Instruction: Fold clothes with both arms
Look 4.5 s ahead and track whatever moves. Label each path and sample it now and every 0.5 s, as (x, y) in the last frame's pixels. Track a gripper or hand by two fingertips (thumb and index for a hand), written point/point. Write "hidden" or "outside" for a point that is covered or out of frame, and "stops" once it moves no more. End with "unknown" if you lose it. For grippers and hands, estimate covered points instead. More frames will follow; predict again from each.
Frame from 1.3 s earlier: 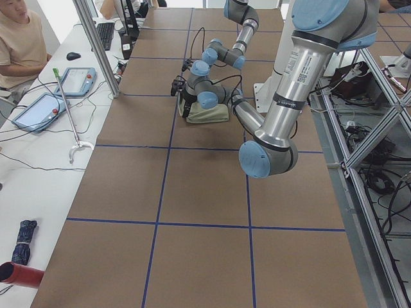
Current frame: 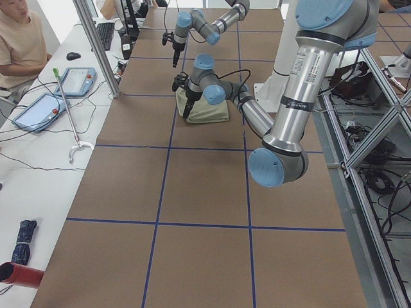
human hand: (49, 56)/(52, 58) (49, 56)/(52, 58) (49, 56)/(52, 58) (49, 56)/(52, 58) (49, 56)/(52, 58) (57, 55)/(61, 57) (66, 54)/(72, 55) (73, 53)/(80, 55) stops
robot's left gripper: (185, 118)/(190, 105) (176, 138)/(185, 126) (181, 171)/(187, 155) (182, 202)/(190, 182) (189, 217)/(195, 195) stops
robot's right gripper: (174, 68)/(176, 59) (182, 34)/(181, 26) (194, 17)/(193, 10) (205, 9)/(204, 3) stops

